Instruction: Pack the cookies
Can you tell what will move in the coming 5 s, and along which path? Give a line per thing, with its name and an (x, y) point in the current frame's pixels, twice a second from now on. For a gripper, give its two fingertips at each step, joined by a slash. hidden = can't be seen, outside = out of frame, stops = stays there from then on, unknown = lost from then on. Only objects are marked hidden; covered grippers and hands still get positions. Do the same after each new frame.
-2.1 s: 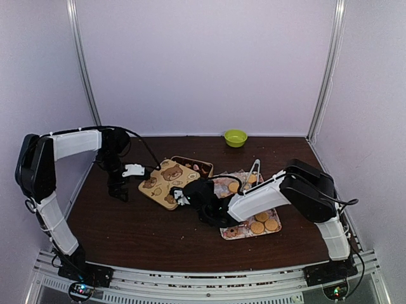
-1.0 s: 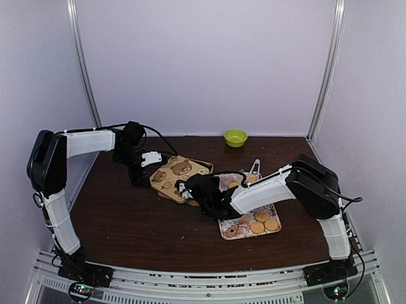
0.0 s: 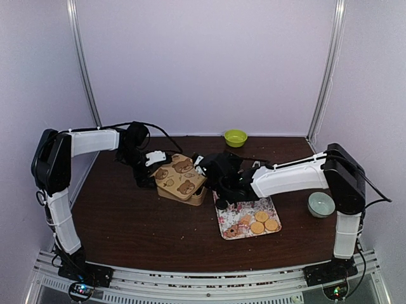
bear-print tin lid: (180, 177) (183, 175) (183, 175) (183, 175) (184, 175) (186, 176) (187, 178) (188, 179) (187, 179) (186, 179) (182, 179)
robot's left gripper: (153, 169)/(156, 187) (157, 169)/(160, 187) (158, 170)/(162, 187) (158, 172)/(163, 189) (161, 174)/(166, 190) (162, 175)/(167, 191) (162, 177)/(168, 191) (165, 174)/(172, 187) (162, 173)/(170, 186) (158, 164)/(168, 175) (159, 167)/(169, 177)
robot's right gripper: (215, 174)/(229, 153) (212, 155)/(236, 151) (199, 165)/(219, 165) (200, 168)/(216, 170) (199, 162)/(214, 165) (202, 161)/(217, 164) (201, 159)/(216, 162) (206, 162)/(225, 164) (209, 166)/(226, 170) (200, 172)/(216, 176) (194, 166)/(209, 170)

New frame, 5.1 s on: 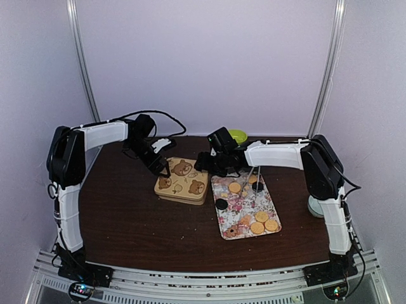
bear-print tin lid: (181, 179) (183, 177) (183, 176) (184, 175) (185, 175) (184, 176) (179, 180) (172, 188) (167, 193) stops
tan cookie tin base: (185, 181) (185, 181) (185, 181) (185, 181) (185, 181) (185, 181) (182, 183) (176, 189) (173, 193) stops
robot's left gripper: (159, 166)/(169, 176) (163, 158)/(173, 168) (154, 171)/(160, 184) (153, 174)/(161, 190) (156, 170)/(165, 185) (151, 160)/(160, 170) (155, 179)/(162, 186) (156, 182)/(162, 189) (155, 185)/(161, 191) (158, 181)/(165, 188) (161, 176)/(169, 184)
robot's right gripper: (195, 166)/(210, 171) (200, 164)/(213, 168) (201, 163)/(213, 166) (201, 162)/(216, 166) (202, 139)/(218, 144) (199, 156)/(211, 162) (195, 159)/(205, 166) (189, 174)/(199, 180) (186, 176)/(198, 184) (188, 179)/(205, 181) (187, 179)/(204, 178)

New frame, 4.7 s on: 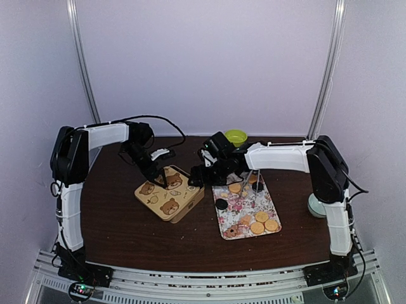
bear-print tin lid: (167, 193) (167, 193) (166, 193) (168, 192) (172, 190) (175, 188) stops
robot's left gripper: (159, 179)/(166, 187) (158, 175)/(164, 184) (128, 186)/(131, 199) (130, 188)/(134, 204) (139, 186)/(144, 203) (142, 185)/(148, 201) (145, 182)/(150, 198) (145, 183)/(150, 199) (145, 185)/(149, 201) (140, 171)/(147, 185) (149, 164)/(157, 175)
robot's right gripper: (189, 183)/(207, 183) (188, 181)/(204, 180) (188, 181)/(205, 180) (189, 180)/(205, 179) (192, 177)/(208, 178) (191, 173)/(206, 176) (187, 171)/(199, 174) (187, 171)/(198, 172) (184, 172)/(195, 173) (186, 166)/(202, 167) (203, 178)/(216, 179)

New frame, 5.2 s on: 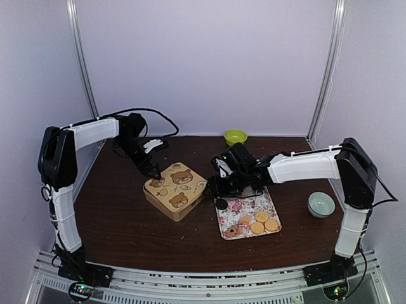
robot's left gripper: (151, 168)/(160, 178) (156, 167)/(165, 178) (156, 169)/(166, 180) (157, 170)/(166, 181) (154, 175)/(163, 186) (152, 180)/(160, 192) (149, 182)/(156, 193) (142, 176)/(151, 185) (143, 181)/(152, 189) (135, 194)/(144, 205) (142, 168)/(149, 178)
robot's right gripper: (204, 193)/(215, 194) (201, 196)/(209, 195) (200, 195)/(207, 194) (197, 192)/(203, 191) (197, 173)/(206, 172) (184, 177)/(193, 176) (174, 179)/(181, 178) (163, 204)/(169, 202) (166, 203)/(171, 201) (165, 182)/(169, 181) (163, 216)/(167, 215)

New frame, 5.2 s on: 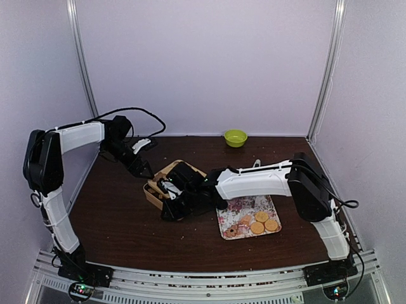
bear-print tin lid: (178, 182) (179, 182) (178, 183) (175, 188) (174, 192) (173, 196) (172, 198) (171, 199) (167, 202) stops
tan cookie tin base: (176, 191) (176, 191) (176, 191) (175, 194) (174, 198) (173, 202) (172, 204) stops
robot's left gripper: (145, 169)/(153, 178) (145, 176)/(154, 184) (141, 183)/(146, 195) (138, 184)/(143, 199) (147, 192)/(150, 209) (145, 201)/(145, 219) (134, 190)/(136, 205) (141, 187)/(145, 199) (136, 200)/(141, 212) (142, 177)/(148, 189) (112, 159)/(122, 175)
robot's right gripper: (162, 217)/(166, 216) (169, 166)/(177, 167) (195, 169)/(201, 169) (191, 172)/(197, 172) (192, 177)/(196, 177) (190, 183)/(194, 183) (188, 183)/(192, 182) (189, 182)/(192, 182) (188, 183)/(191, 182) (194, 173)/(202, 172) (203, 197)/(211, 195)

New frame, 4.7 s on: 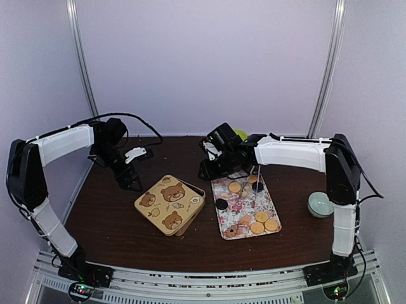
bear-print tin lid: (169, 205) (169, 205) (164, 207) (165, 206) (169, 201) (171, 198) (173, 196) stops
robot's left gripper: (136, 177)/(142, 191) (90, 150)/(104, 165) (115, 193)/(120, 210) (132, 201)/(134, 220) (137, 194)/(140, 213) (139, 190)/(143, 209) (141, 189)/(146, 208) (142, 189)/(147, 207) (144, 186)/(149, 204) stops
robot's right gripper: (199, 177)/(207, 175) (195, 212)/(204, 211) (187, 215)/(195, 214) (187, 211)/(194, 210) (190, 207)/(196, 207) (192, 204)/(198, 204) (195, 198)/(204, 198) (189, 182)/(195, 182) (190, 185)/(196, 185) (165, 173)/(171, 173) (173, 180)/(181, 181)

